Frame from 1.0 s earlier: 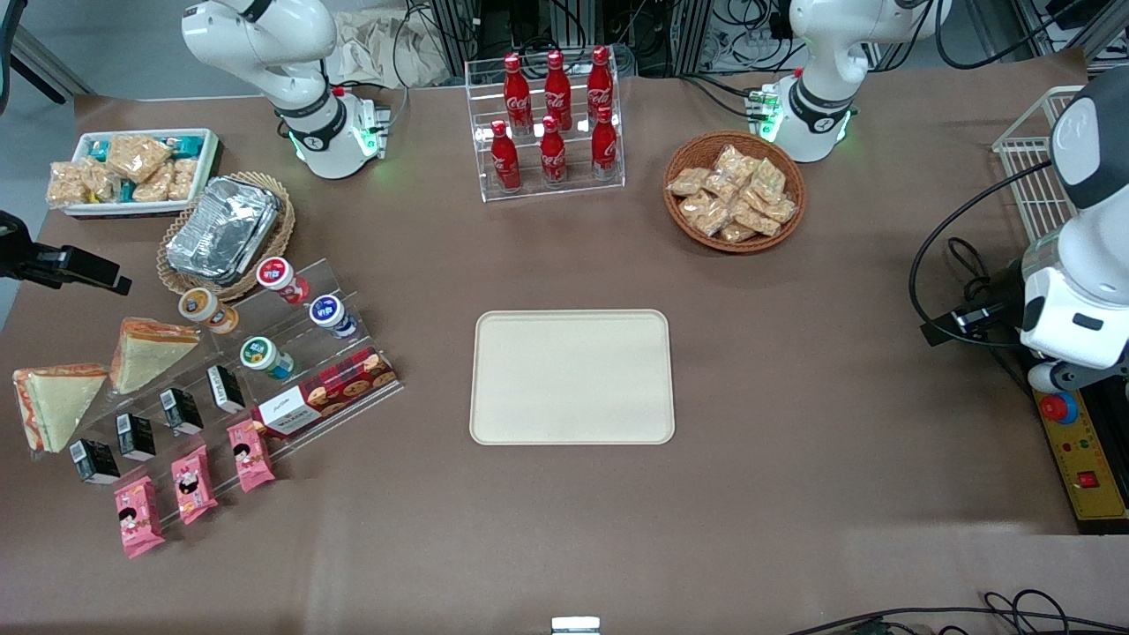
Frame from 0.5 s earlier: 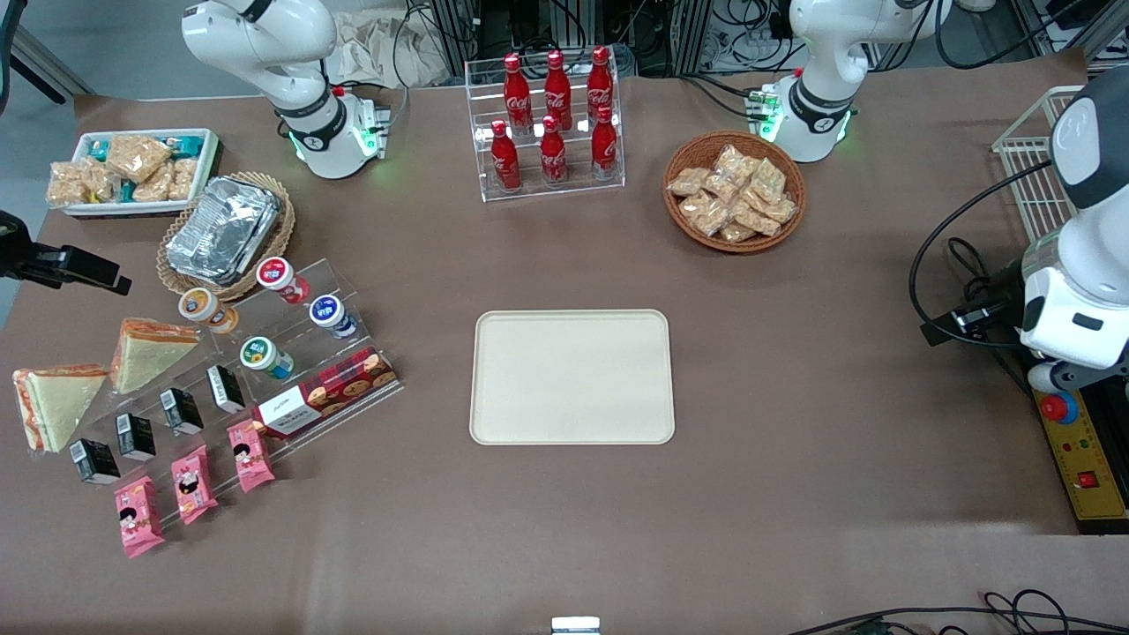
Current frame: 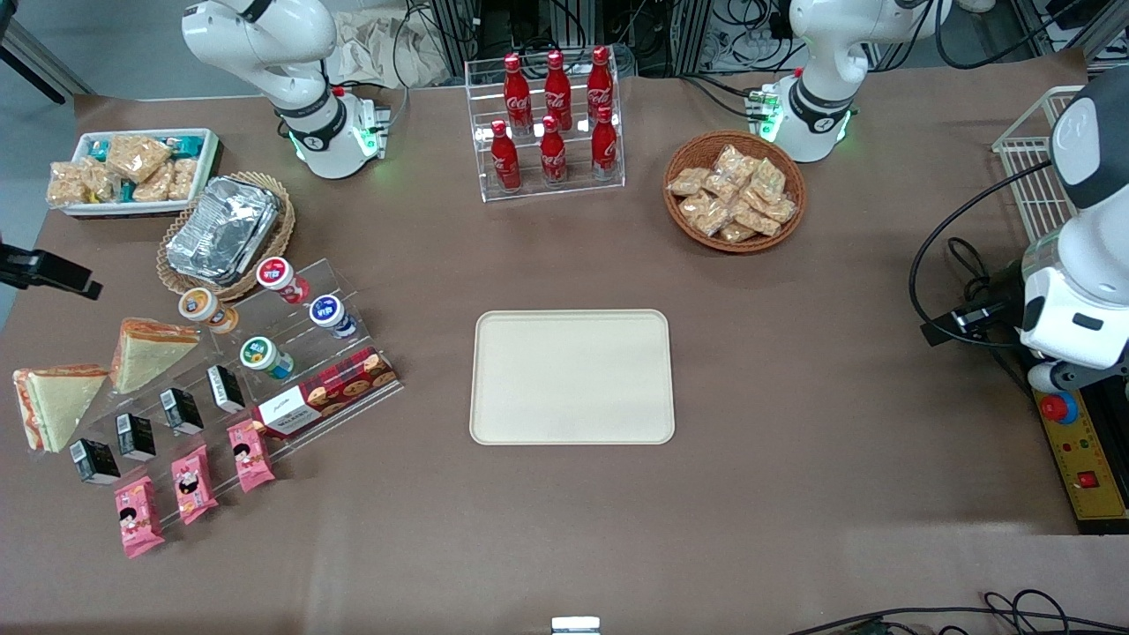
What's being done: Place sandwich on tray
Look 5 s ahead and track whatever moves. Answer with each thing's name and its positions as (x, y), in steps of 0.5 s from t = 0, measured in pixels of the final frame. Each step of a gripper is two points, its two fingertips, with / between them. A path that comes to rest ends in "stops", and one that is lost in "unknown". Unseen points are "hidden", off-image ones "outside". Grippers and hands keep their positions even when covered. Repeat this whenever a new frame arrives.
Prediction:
wrapped triangular sandwich: (55, 402) (55, 402) (55, 402) (55, 402) (55, 402) (55, 402) (42, 392) (20, 374) (10, 361) (69, 385) (226, 385)
gripper: (32, 283)/(96, 292) outside outside outside/(35, 359) (17, 361)/(66, 371) (30, 369)/(76, 378) (49, 374)/(76, 380) (28, 367)/(43, 370) outside/(1, 340) (85, 343)/(103, 348) (205, 360)/(225, 357)

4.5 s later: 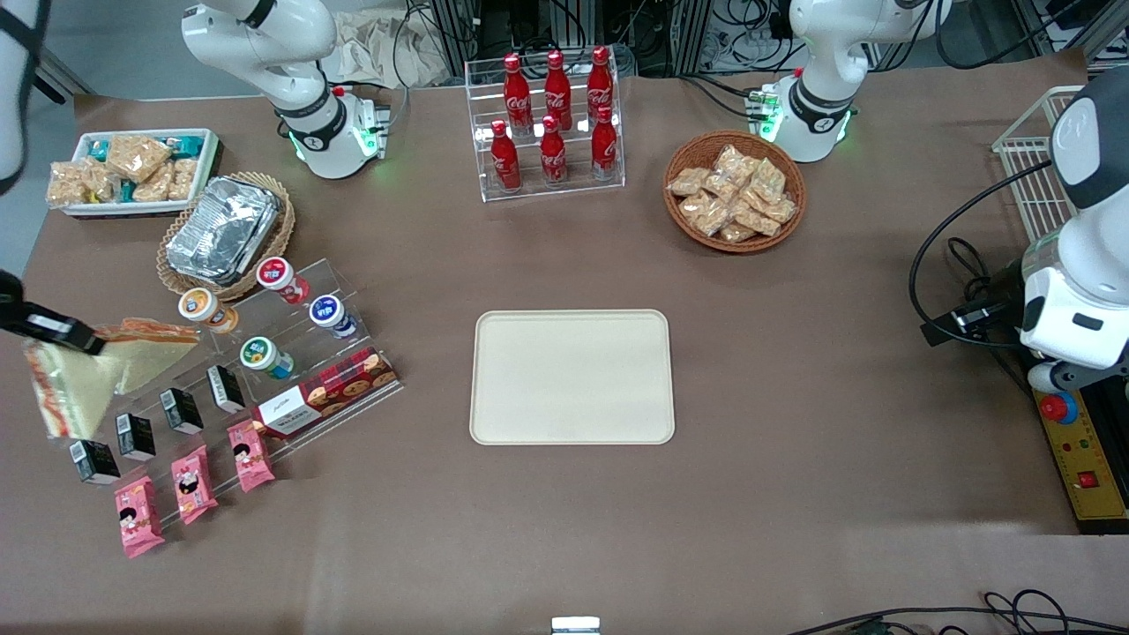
wrapped triangular sandwich: (69, 385) (226, 385) (383, 386) (540, 386) (556, 397) (570, 406) stops
gripper: (85, 343)/(103, 348) (205, 360)/(225, 357) (358, 372)/(376, 362) (502, 368)/(511, 355) (531, 406)/(534, 393) (543, 410)/(543, 396) (541, 410)/(542, 393) (539, 422)/(543, 384) (527, 413)/(535, 367) (440, 402)/(464, 352) (296, 406)/(350, 373)

